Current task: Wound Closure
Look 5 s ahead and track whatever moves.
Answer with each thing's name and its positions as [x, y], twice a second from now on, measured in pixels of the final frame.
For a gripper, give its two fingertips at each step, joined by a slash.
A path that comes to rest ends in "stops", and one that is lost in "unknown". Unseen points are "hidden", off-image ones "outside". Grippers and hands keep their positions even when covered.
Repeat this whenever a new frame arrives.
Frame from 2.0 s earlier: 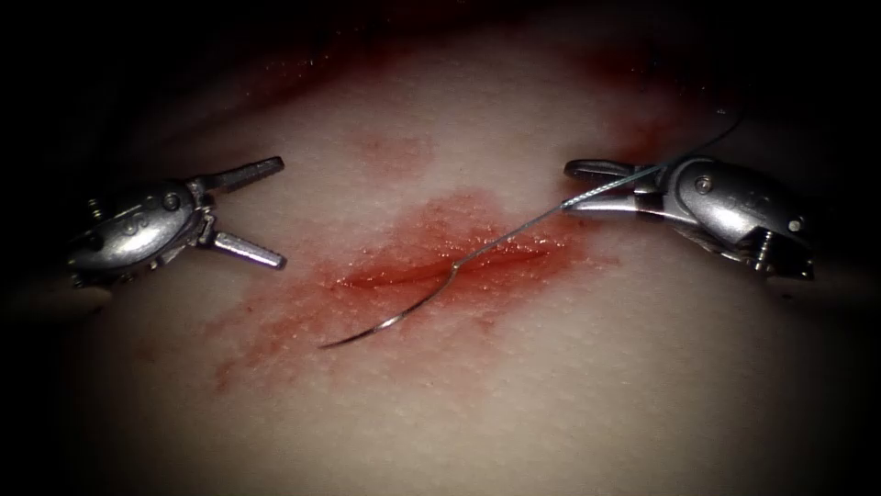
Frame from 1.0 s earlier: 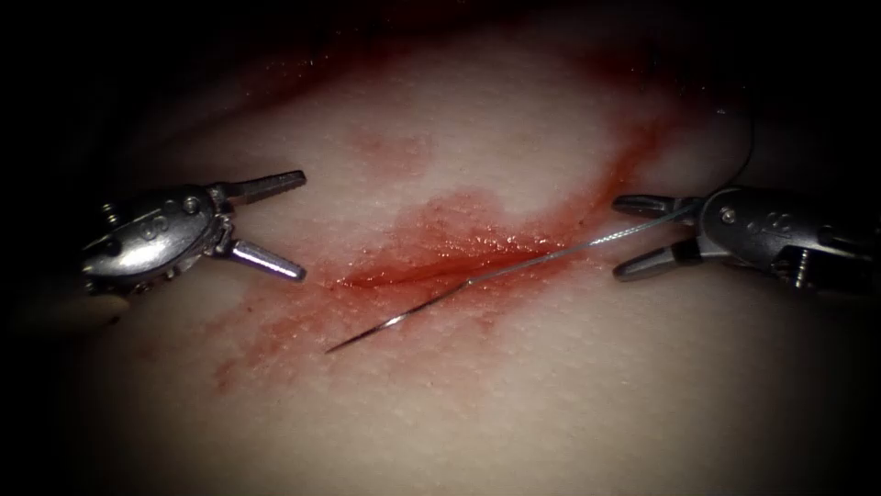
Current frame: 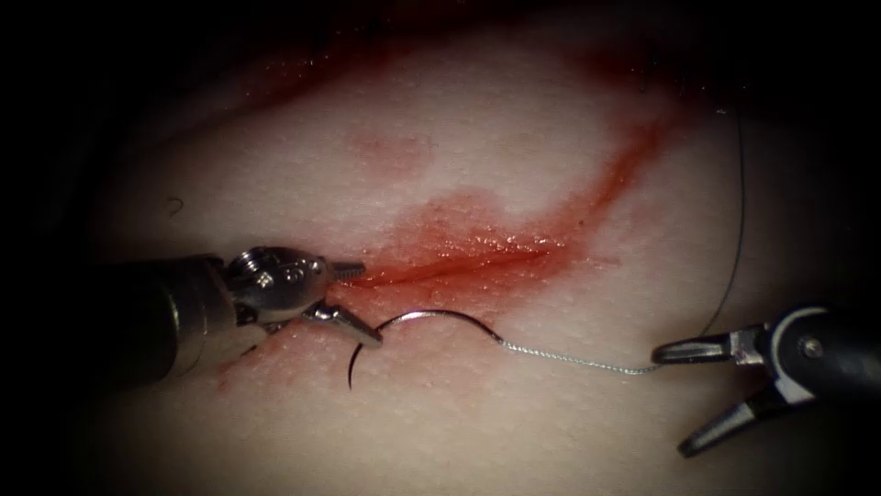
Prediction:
curved metal suture needle: [410, 328] [410, 328] [405, 318] [428, 192] [449, 173] [469, 154] [482, 148] [487, 162] [497, 181] [482, 204] [434, 231]
blue-green suture thread: [687, 338] [687, 338] [637, 193] [504, 61] [495, 58] [487, 55] [486, 56] [498, 60] [512, 60] [613, 87] [534, 138]
left gripper: [365, 269]/[380, 342] [368, 306]/[383, 373] [384, 325]/[387, 340] [403, 218]/[407, 231] [429, 201]/[434, 216] [454, 185]/[461, 200] [470, 177]/[480, 192] [466, 174]/[494, 213] [452, 162]/[518, 257] [383, 139]/[454, 287] [373, 292]/[377, 314]
right gripper: [652, 355]/[680, 451] [626, 266]/[641, 366] [615, 266]/[628, 369] [571, 249]/[569, 350] [545, 185]/[522, 274] [519, 121]/[476, 197] [497, 85]/[450, 141] [488, 91]/[458, 123] [493, 96]/[473, 120] [467, 112]/[456, 138] [387, 164]/[387, 190]

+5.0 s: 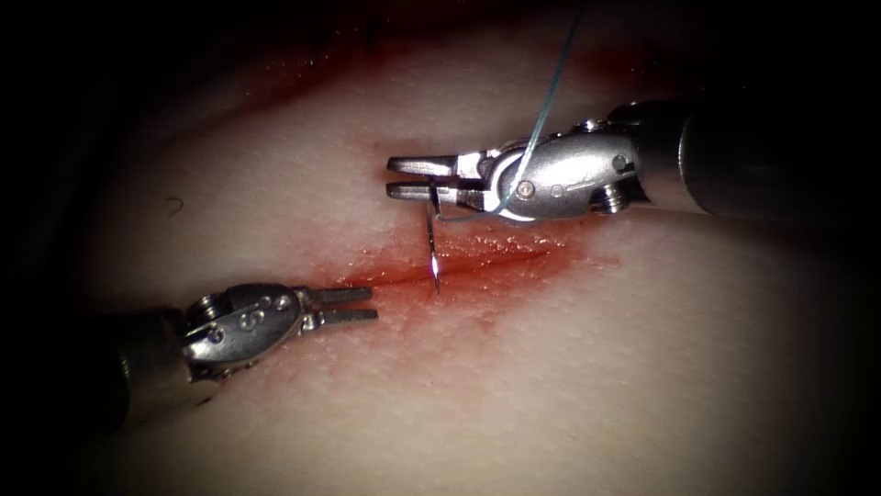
curved metal suture needle: [434, 231] [407, 218] [376, 215] [366, 219] [363, 224] [359, 236] [369, 249] [372, 248] [364, 261] [361, 270] [362, 277]
blue-green suture thread: [534, 138] [505, 160] [460, 161] [444, 164] [434, 176] [427, 208] [468, 178] [446, 121] [403, 104] [366, 98] [333, 100]
left gripper: [373, 292]/[377, 314] [410, 320]/[414, 338] [411, 327]/[416, 343] [409, 333]/[412, 350] [408, 336]/[410, 352] [401, 335]/[405, 353] [402, 332]/[405, 349] [398, 342]/[401, 355] [380, 347]/[383, 359] [370, 349]/[373, 362] [366, 351]/[367, 365]
right gripper: [387, 164]/[387, 190] [362, 154]/[361, 179] [331, 154]/[330, 178] [319, 160]/[319, 181] [317, 163]/[317, 184] [314, 185]/[315, 205] [330, 196]/[329, 216] [335, 182]/[332, 205] [319, 195]/[317, 216] [314, 204]/[312, 225] [316, 212]/[315, 231]

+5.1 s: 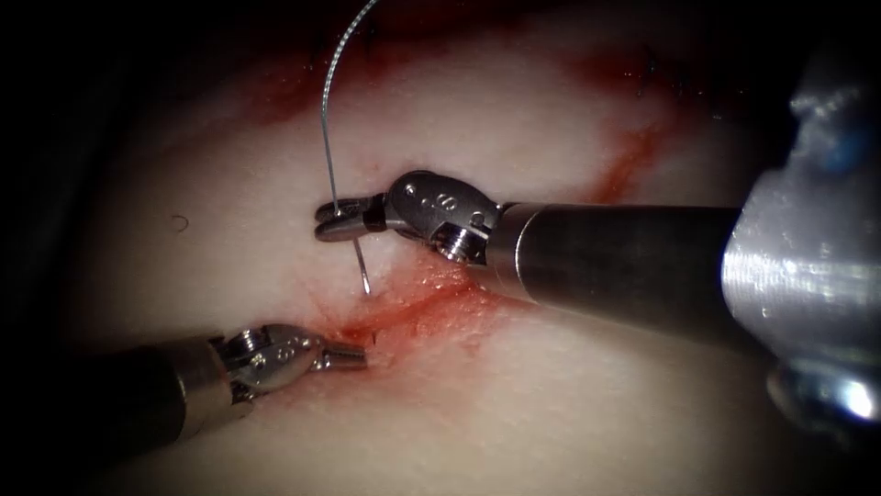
curved metal suture needle: [362, 278] [368, 302] [371, 324] [375, 298] [376, 282] [377, 275] [377, 277] [384, 325] [378, 291] [361, 186] [377, 187]
blue-green suture thread: [326, 101] [348, 99] [420, 68] [360, 88] [347, 93] [360, 94] [412, 68] [423, 93] [410, 126] [410, 135] [372, 158]
left gripper: [365, 351]/[366, 365] [352, 355]/[352, 366] [350, 353]/[350, 364] [358, 343]/[358, 360] [375, 322]/[377, 363] [398, 301]/[401, 339] [410, 306]/[413, 328] [415, 360]/[417, 379] [413, 328]/[415, 352] [405, 226]/[410, 255] [417, 237]/[421, 263]
right gripper: [317, 214]/[315, 233] [335, 250]/[331, 267] [342, 266]/[343, 300] [430, 214]/[437, 246] [464, 192]/[472, 227] [459, 188]/[467, 227] [461, 187]/[464, 210] [460, 193]/[460, 204] [462, 193]/[467, 223] [471, 187]/[483, 248] [479, 165]/[486, 201]

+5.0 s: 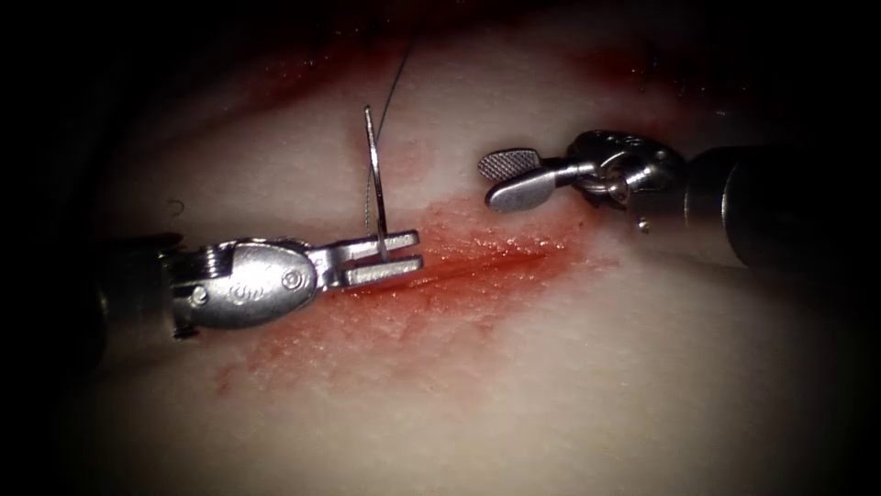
curved metal suture needle: [377, 187] [429, 231] [435, 235] [440, 239] [442, 234] [436, 233] [430, 254] [420, 258] [396, 250] [376, 243] [370, 245]
blue-green suture thread: [372, 158] [384, 189] [385, 190] [385, 191] [385, 188] [384, 185] [380, 187] [380, 183] [382, 173] stops
left gripper: [417, 237]/[421, 263] [468, 289]/[471, 311] [475, 292]/[478, 316] [482, 295]/[485, 321] [453, 297]/[456, 341] [393, 297]/[396, 342] [383, 290]/[383, 301] [385, 288]/[384, 298] [374, 296]/[370, 304] [364, 301]/[358, 311] [361, 295]/[354, 317]
right gripper: [479, 165]/[486, 201] [452, 172]/[453, 197] [435, 191]/[435, 210] [419, 210]/[418, 224] [406, 210]/[405, 220] [398, 193]/[396, 205] [389, 196]/[388, 213] [379, 197]/[378, 216] [360, 188]/[358, 209] [343, 183]/[341, 205] [335, 193]/[335, 215]

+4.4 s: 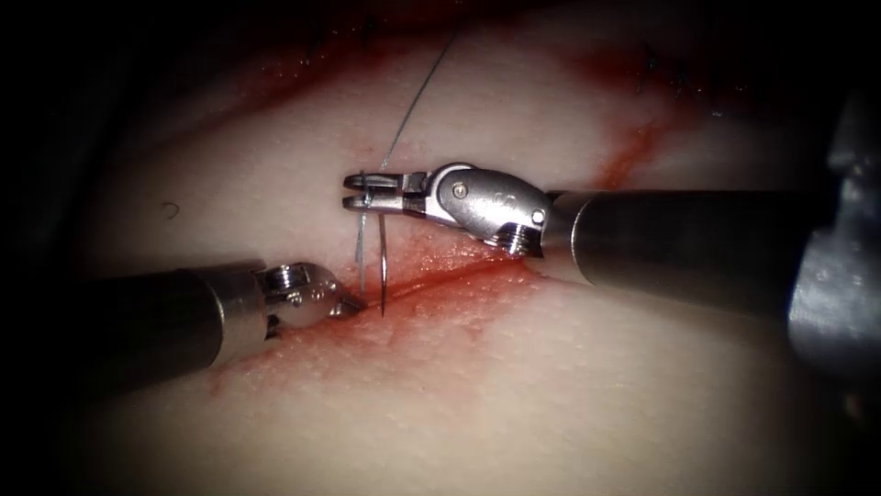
curved metal suture needle: [377, 242] [371, 244] [365, 246] [359, 254] [352, 263] [355, 260] [358, 257] [362, 256] [363, 254] [367, 252] [372, 248]
blue-green suture thread: [384, 165] [385, 169] [387, 173] [381, 179] [373, 186] [375, 184] [376, 183] [376, 183] [377, 183] stops
left gripper: [365, 302]/[359, 310] [362, 296]/[355, 316] [358, 290]/[351, 321] [342, 292]/[338, 323] [322, 296]/[324, 324] [358, 346]/[359, 364] [384, 372]/[384, 386] stops
right gripper: [344, 180]/[343, 203] [337, 191]/[336, 213] [329, 202]/[329, 223] [325, 220]/[324, 241] [321, 240]/[319, 260] [323, 235]/[323, 255] [328, 225]/[328, 247] [330, 216]/[330, 237] [330, 209]/[329, 230] [334, 204]/[332, 224] [340, 199]/[338, 217]

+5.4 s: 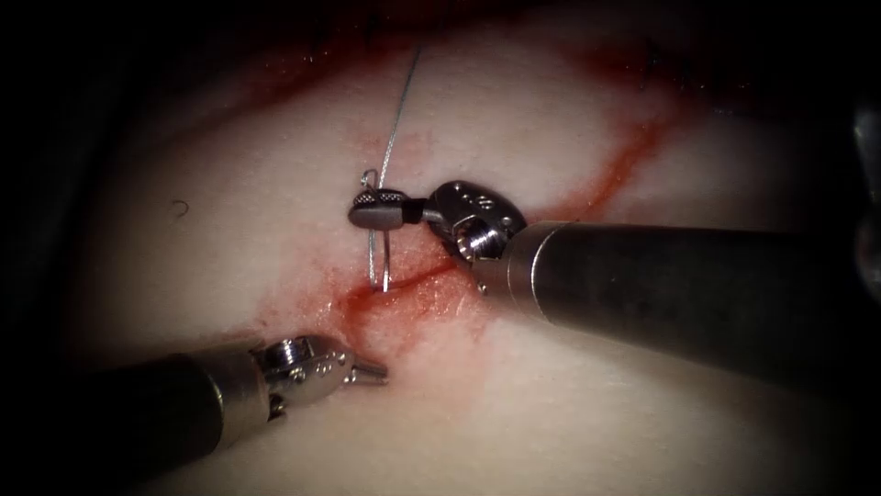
curved metal suture needle: [381, 244] [390, 238] [382, 233] [374, 227] [378, 256] [381, 285] [392, 282] [400, 282] [405, 284] stops
blue-green suture thread: [383, 176] [384, 174] [373, 176] [362, 179] [365, 195] [369, 211] stops
left gripper: [387, 371]/[387, 382] [387, 369]/[385, 382] [358, 370]/[357, 382] [329, 371]/[328, 383] stops
right gripper: [351, 201]/[348, 216] [363, 200]/[357, 215] [350, 187]/[344, 213] [337, 175]/[332, 211] [352, 172]/[343, 227] [368, 169]/[355, 244] [429, 235]/[424, 316] [439, 268]/[433, 333] [425, 265]/[417, 312] [410, 254]/[400, 299] [395, 247]/[383, 284]

